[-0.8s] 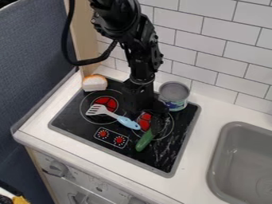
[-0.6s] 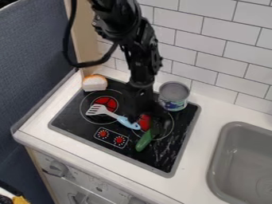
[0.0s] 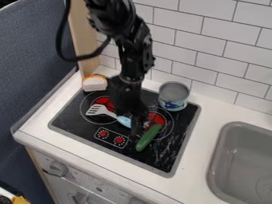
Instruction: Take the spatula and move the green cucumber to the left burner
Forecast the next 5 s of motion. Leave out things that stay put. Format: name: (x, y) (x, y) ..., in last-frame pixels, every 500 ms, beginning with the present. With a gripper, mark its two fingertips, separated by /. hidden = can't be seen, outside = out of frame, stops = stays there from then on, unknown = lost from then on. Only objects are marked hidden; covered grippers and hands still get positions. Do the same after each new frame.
white spatula with blue handle: (113, 116) (113, 116) (112, 116) (112, 115) (113, 113) (115, 113) (122, 111) (150, 117) (189, 147) (183, 153) (163, 138)
green cucumber: (148, 138) (148, 138) (148, 138) (148, 138) (148, 138) (148, 138) (148, 138) (148, 138) (148, 138) (146, 135) (134, 124)
black robot gripper: (133, 139)/(143, 122) (126, 117)/(130, 100) (120, 125)/(130, 110) (117, 132)/(130, 119) (120, 131)/(128, 120) (125, 130)/(130, 122) (136, 126)/(140, 120) (165, 133)/(169, 127) (204, 165)/(209, 159) (199, 172)/(203, 165) (180, 153)/(184, 147)

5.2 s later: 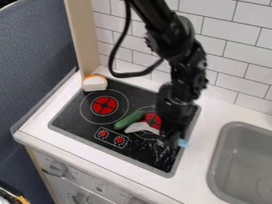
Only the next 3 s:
white spatula with blue handle: (156, 132) (144, 120) (132, 108) (131, 112) (133, 122) (133, 127) (133, 127)
green cucumber: (130, 120) (123, 108) (116, 96) (114, 95) stops
black robot gripper: (173, 146)/(176, 140) (160, 132)/(163, 126) (147, 118)/(150, 112) (146, 123)/(149, 117) (148, 135)/(151, 128) (147, 141)/(152, 131) (145, 144)/(153, 129)

